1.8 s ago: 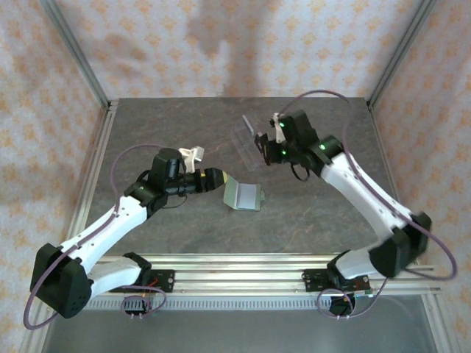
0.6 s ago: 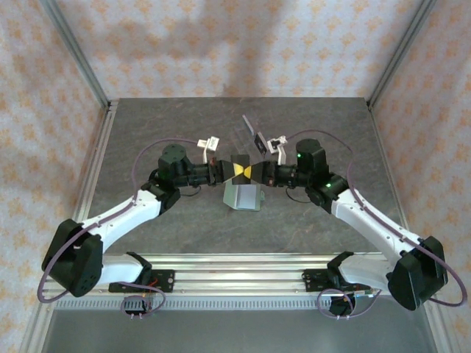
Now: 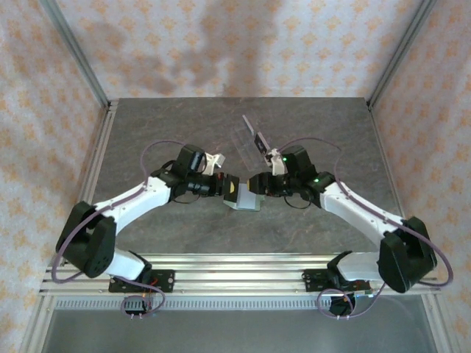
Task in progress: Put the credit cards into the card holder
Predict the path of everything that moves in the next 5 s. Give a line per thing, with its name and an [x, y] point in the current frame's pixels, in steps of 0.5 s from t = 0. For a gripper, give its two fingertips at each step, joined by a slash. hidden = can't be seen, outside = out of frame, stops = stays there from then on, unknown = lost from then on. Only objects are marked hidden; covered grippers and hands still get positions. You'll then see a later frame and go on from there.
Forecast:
green card holder: [242, 195] [240, 195] [238, 196] [238, 196] [238, 196] [238, 196] [238, 196] [236, 195] [234, 193] stops
robot's right gripper: [248, 186]/[256, 187] [252, 196]/[259, 197] [257, 197]/[261, 197] [256, 199]/[259, 199] [255, 200]/[258, 200] [252, 199]/[257, 200] [251, 198]/[256, 200] [251, 195]/[259, 196] [248, 190]/[250, 191] [240, 191]/[240, 191] [236, 191]/[236, 191]

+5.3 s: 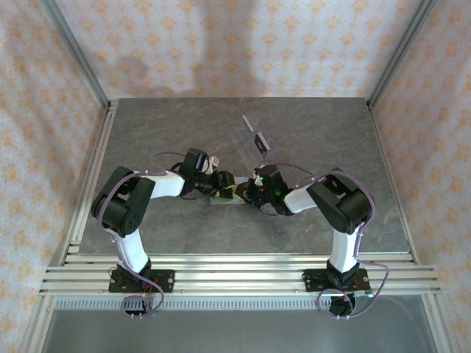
robot's left gripper: [228, 189]/[235, 183] [220, 189]/[228, 184] [224, 184]/[224, 184] [225, 184]/[225, 184] [228, 185]/[228, 185] [228, 187]/[228, 186] stops
robot's right gripper: [235, 192]/[235, 192] [235, 192]/[235, 192] [234, 192]/[234, 192] [235, 190]/[237, 192] [244, 187]/[247, 189] [253, 188]/[256, 190] [252, 189]/[256, 191] stops

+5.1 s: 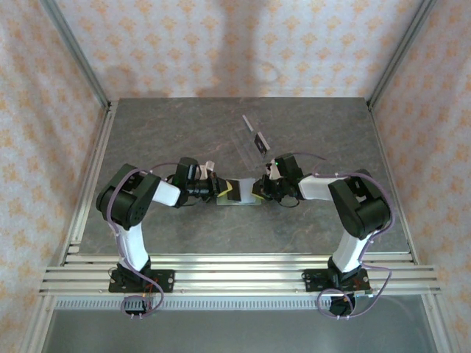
black credit card: [233, 190] [233, 190] [234, 190] [235, 190] [236, 190] [237, 190] [234, 189] [229, 188] [225, 187] [220, 186] [218, 187]
green card holder: [239, 191] [239, 193] [239, 193] [239, 192] [239, 192] [240, 191] [237, 191] [232, 189] [227, 188] [223, 188] [220, 188]
robot's left gripper: [231, 188]/[231, 188] [231, 188]/[231, 188] [230, 187]/[230, 187] [231, 187]/[231, 187] [233, 189]/[233, 189] [233, 189]/[233, 188] [230, 187]/[235, 184] [225, 187]/[233, 181] [220, 186]/[228, 181] [210, 185]/[222, 180] [203, 183]/[213, 178]
robot's right gripper: [252, 192]/[253, 193] [253, 193]/[253, 193] [251, 192]/[254, 193] [252, 191]/[252, 191] [252, 191]/[253, 192] [252, 191]/[255, 193] [253, 186]/[261, 187] [246, 189]/[253, 190] [243, 187]/[248, 188] stops

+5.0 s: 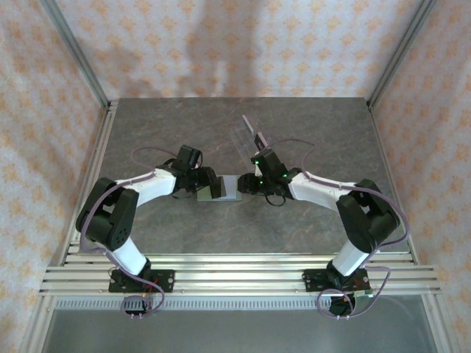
black credit card: [218, 187] [219, 187] [219, 187] [219, 187] [220, 191] [224, 192] [228, 193] [230, 194] stops
green card holder: [220, 188] [220, 188] [220, 188] [220, 188] [223, 192] [223, 193] [224, 194] stops
robot's left gripper: [204, 183]/[213, 178] [200, 190]/[202, 189] [201, 188]/[201, 188] [202, 190]/[202, 190] [206, 195]/[206, 195] [205, 197]/[205, 197] [205, 197]/[205, 197] [206, 197]/[206, 197] [207, 198]/[208, 197] [213, 198]/[215, 198] [216, 204]/[218, 203]
robot's right gripper: [240, 186]/[251, 187] [216, 180]/[240, 175] [216, 188]/[239, 180] [219, 186]/[243, 180] [213, 183]/[237, 176] [217, 192]/[240, 184] [222, 190]/[246, 184] [227, 189]/[251, 184] [227, 189]/[252, 185] [238, 197]/[252, 198] [235, 200]/[244, 201]

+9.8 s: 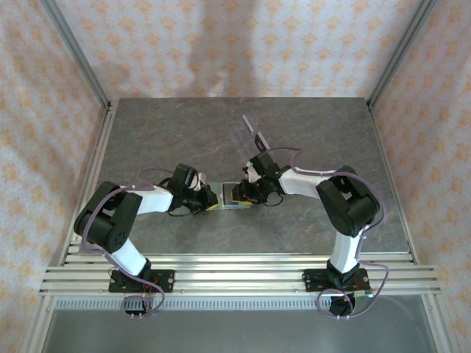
black credit card: [231, 194] [228, 192] [227, 191] [226, 191] [226, 191] [223, 193] [219, 194] stops
robot's left gripper: [218, 203]/[219, 203] [218, 203]/[219, 203] [216, 203]/[217, 202] [209, 198]/[215, 193] [209, 194]/[215, 188] [206, 193]/[212, 186] [196, 190]/[202, 183] [198, 193]/[205, 188] [181, 193]/[192, 187] [176, 198]/[187, 193] [175, 201]/[187, 196]
robot's right gripper: [233, 199]/[241, 201] [227, 198]/[235, 201] [225, 197]/[235, 201] [223, 195]/[235, 200] [222, 194]/[231, 198] [221, 193]/[230, 196] [205, 192]/[214, 195] [229, 177]/[241, 180] [258, 148]/[282, 147] [259, 148]/[282, 142] [265, 146]/[288, 136]

